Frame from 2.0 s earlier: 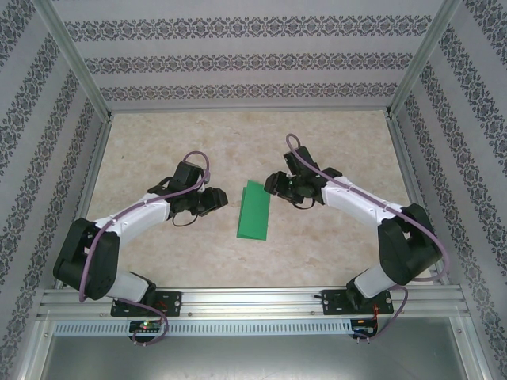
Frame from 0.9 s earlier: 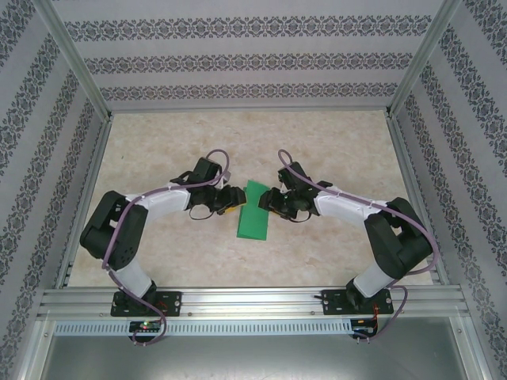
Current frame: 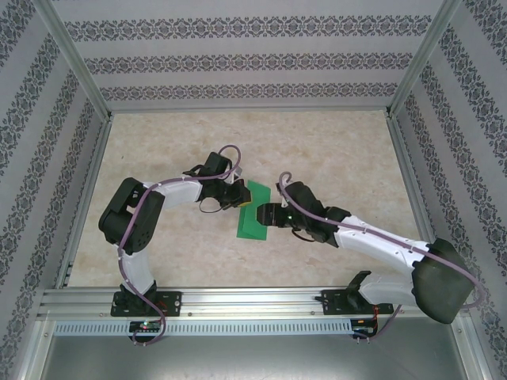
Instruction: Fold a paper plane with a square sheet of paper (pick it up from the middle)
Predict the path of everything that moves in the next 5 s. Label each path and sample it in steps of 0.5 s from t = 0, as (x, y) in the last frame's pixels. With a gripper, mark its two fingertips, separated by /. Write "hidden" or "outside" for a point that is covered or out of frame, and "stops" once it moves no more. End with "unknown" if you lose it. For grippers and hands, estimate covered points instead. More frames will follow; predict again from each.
robot's left gripper: (251, 202)/(251, 201) (248, 204)/(249, 204) (250, 198)/(252, 197) (247, 200)/(253, 196) (237, 202)/(248, 197) (242, 207)/(253, 202) (241, 211)/(247, 209) stops
robot's right gripper: (258, 213)/(274, 214) (241, 240)/(256, 226) (235, 235)/(249, 222) (248, 222)/(249, 221) (249, 224)/(259, 219) (272, 214)/(284, 214) (260, 196)/(264, 198) (258, 201)/(261, 204) (261, 185)/(266, 189) (264, 191)/(269, 194) (262, 185)/(267, 188)

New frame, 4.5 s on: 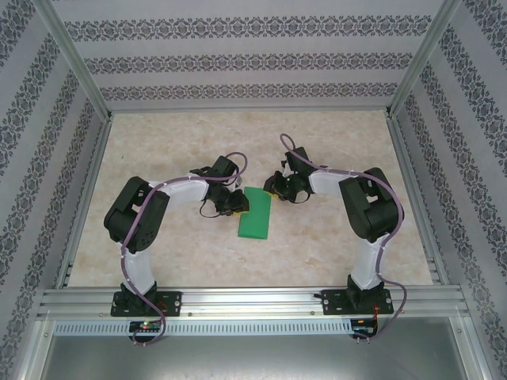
robot's left gripper: (242, 213)/(247, 211) (242, 213)/(248, 211) (243, 213)/(249, 211) (244, 214)/(250, 211) (246, 212)/(251, 210) (246, 212)/(251, 210) (246, 212)/(251, 210) (247, 212)/(252, 210) (248, 212)/(254, 210) (250, 211)/(255, 209) (254, 210)/(258, 208)
robot's right gripper: (264, 191)/(269, 194) (262, 185)/(267, 188) (264, 183)/(269, 186) (265, 182)/(269, 185) (263, 188)/(268, 192) (263, 196)/(268, 200) (262, 212)/(267, 215) (260, 217)/(265, 220) (261, 223)/(266, 225) (262, 229)/(270, 232) (250, 231)/(265, 222)

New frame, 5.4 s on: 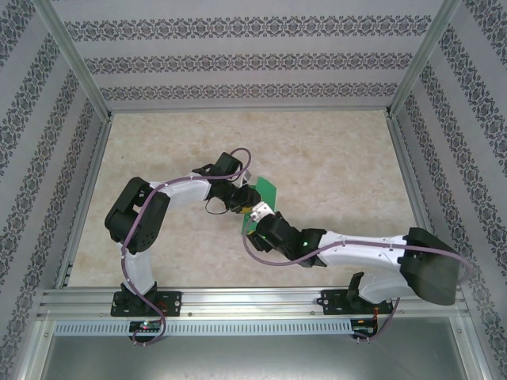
green folded paper: (259, 209) (259, 209) (259, 209) (259, 209) (257, 209) (255, 210) (250, 212) (240, 219) stops
robot's left gripper: (254, 209)/(260, 206) (255, 205)/(264, 201) (258, 202)/(266, 198) (258, 203)/(266, 199) (256, 203)/(265, 198) (229, 195)/(243, 191) (213, 202)/(224, 198) (221, 219)/(224, 218) (227, 235)/(229, 234) stops
robot's right gripper: (252, 233)/(267, 221) (262, 235)/(278, 223) (254, 235)/(270, 221) (248, 229)/(263, 218) (259, 222)/(260, 222) (251, 217)/(251, 217) (249, 211)/(249, 211) (242, 225)/(242, 225) (238, 231)/(238, 231) (241, 231)/(241, 231) (246, 228)/(247, 228)

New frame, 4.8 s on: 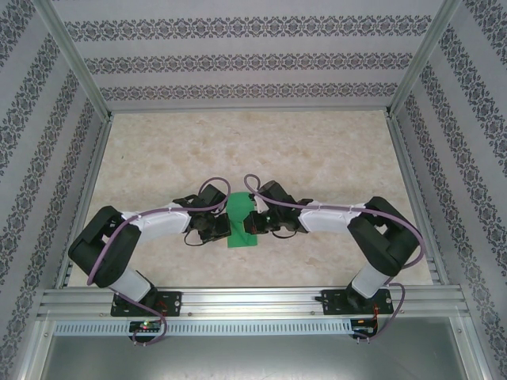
robot's left gripper: (227, 236)/(228, 235) (228, 233)/(229, 232) (228, 232)/(229, 232) (228, 232)/(229, 232) (227, 232)/(228, 231) (226, 232)/(228, 231) (226, 231)/(228, 231) (225, 231)/(228, 230) (231, 212)/(234, 211) (240, 211)/(243, 210) (238, 218)/(240, 217)
robot's right gripper: (244, 229)/(244, 229) (247, 224)/(247, 224) (247, 221)/(247, 221) stops

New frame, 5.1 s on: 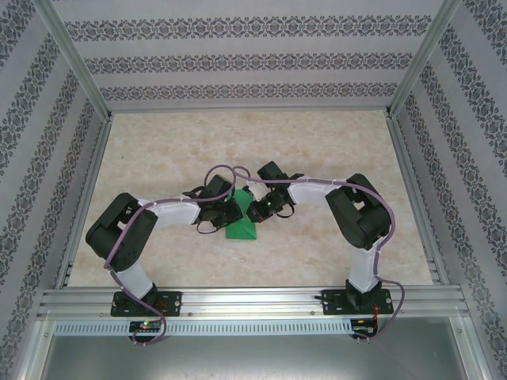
robot's right gripper: (249, 219)/(249, 219) (251, 200)/(259, 198) (243, 227)/(243, 227) (244, 231)/(244, 231) (244, 229)/(245, 229) (248, 235)/(248, 235) (248, 236)/(249, 237) (252, 240)/(252, 240) (260, 244)/(260, 244) (252, 235)/(252, 235) (250, 238)/(250, 238)

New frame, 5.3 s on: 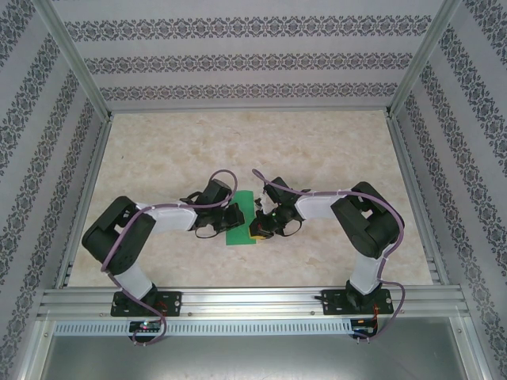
robot's left gripper: (242, 223)/(243, 222) (236, 223)/(237, 222) (229, 218)/(230, 218) (218, 212)/(218, 212) (222, 203)/(223, 202) (236, 221)/(237, 221) (235, 220)/(236, 220) (234, 220)/(234, 220) (234, 220)/(235, 220) (232, 209)/(234, 209) (231, 216)/(232, 215)
robot's right gripper: (250, 238)/(250, 238) (250, 238)/(250, 238) (248, 238)/(248, 238) (248, 238)/(248, 238) (248, 237)/(248, 237) (247, 234)/(248, 234) (238, 234)/(238, 234) (243, 239)/(244, 240) (257, 248)/(258, 249) (245, 223)/(252, 225) (244, 223)/(252, 226)

